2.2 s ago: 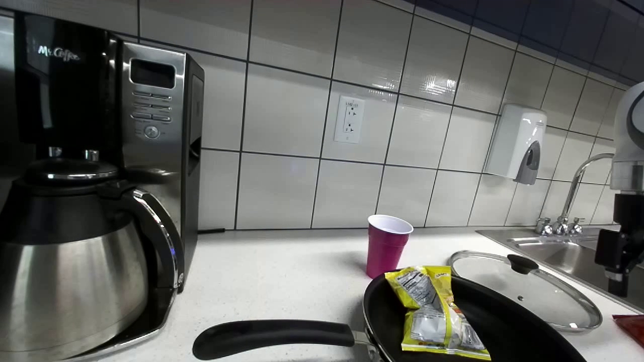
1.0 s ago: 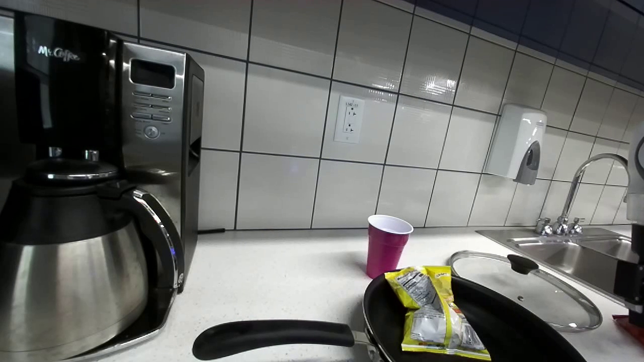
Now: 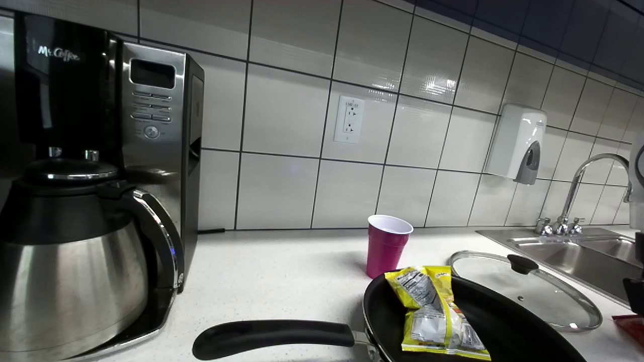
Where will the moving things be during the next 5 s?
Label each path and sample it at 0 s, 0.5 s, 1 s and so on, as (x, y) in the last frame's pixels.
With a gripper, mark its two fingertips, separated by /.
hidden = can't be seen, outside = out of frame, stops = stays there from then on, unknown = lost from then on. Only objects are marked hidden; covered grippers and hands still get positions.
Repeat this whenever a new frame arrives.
red Doritos chip bag: (639, 330) (639, 331) (637, 331) (627, 322) (593, 302) (562, 287) (533, 276) (518, 284) (510, 302) (498, 321) (493, 325)
gripper: outside outside outside (617, 314)/(617, 314) (585, 294)/(585, 294) (555, 277)/(555, 277) (528, 267)/(527, 267) (511, 273)/(511, 274) (503, 291)/(502, 291) (486, 312)/(486, 312) (483, 318)/(483, 318)

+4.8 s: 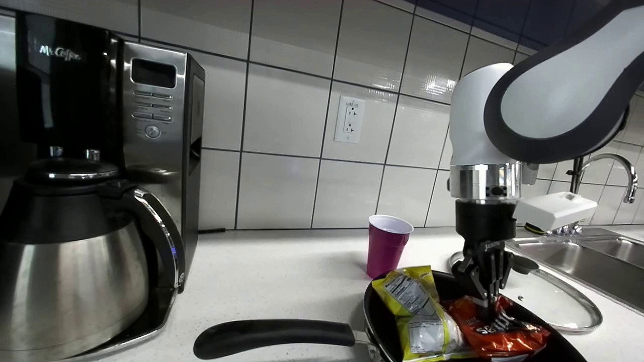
red Doritos chip bag: (495, 328) (489, 322) (488, 321) (488, 311) (489, 304) (488, 317) stops
gripper: (484, 319)/(484, 319) (481, 312)/(481, 312) (482, 311)/(477, 314) (484, 295)/(463, 307) (483, 288)/(455, 305) (470, 287)/(443, 303) (462, 273)/(437, 289) (457, 275)/(434, 292) (457, 277)/(434, 294) (436, 279)/(409, 299) (422, 291)/(387, 313)

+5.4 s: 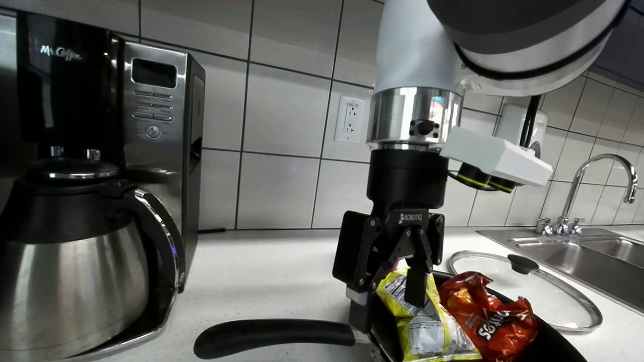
gripper: (409, 302)/(364, 326) (389, 320)/(330, 348) outside outside outside outside outside outside outside outside outside

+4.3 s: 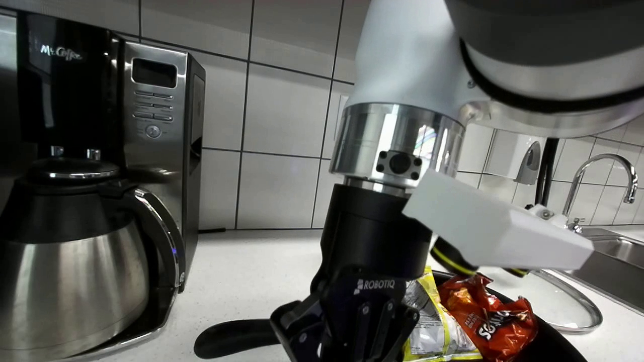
red chip bag with white label: hidden (317, 360) (350, 356) (386, 351) (439, 339) (472, 334) (489, 338) (499, 344) (498, 343) (474, 354) (456, 356)
gripper: outside outside outside (408, 344)/(407, 344) (452, 330)/(452, 330) (481, 318)/(481, 318) (492, 313)/(492, 313) (510, 328)/(509, 329) (500, 327)/(500, 327) (481, 357)/(481, 357) outside

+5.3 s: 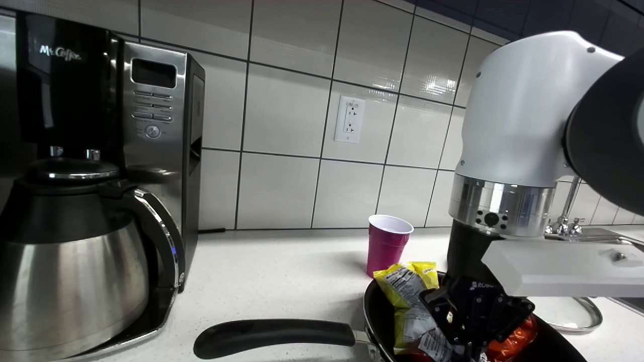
gripper: outside (482, 360)/outside (489, 346)/(427, 352) (491, 318)/(429, 319) (512, 299)/(450, 296) (550, 292)/(488, 286) (578, 284)/(519, 276) (579, 281)/(522, 274) (581, 283)/(523, 275) (592, 283)/(532, 272) (598, 278)/(538, 265)

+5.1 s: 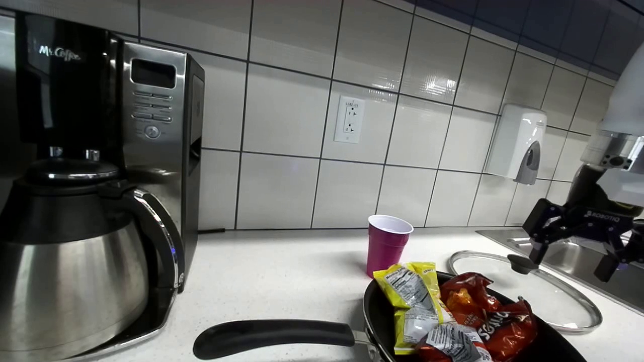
glass lid with black knob: (524, 290) (524, 290) (524, 290) (524, 290) (524, 290) (524, 289) (521, 289) (521, 289) (527, 284) (538, 276) (546, 269)
gripper: (595, 277)/(536, 263) (581, 271)/(526, 257) (570, 269)/(518, 256) (564, 272)/(515, 261) (556, 273)/(508, 262) (545, 273)/(499, 262) (532, 273)/(501, 266) (532, 273)/(502, 266) (537, 269)/(506, 261) (548, 260)/(516, 253) (557, 252)/(523, 245)

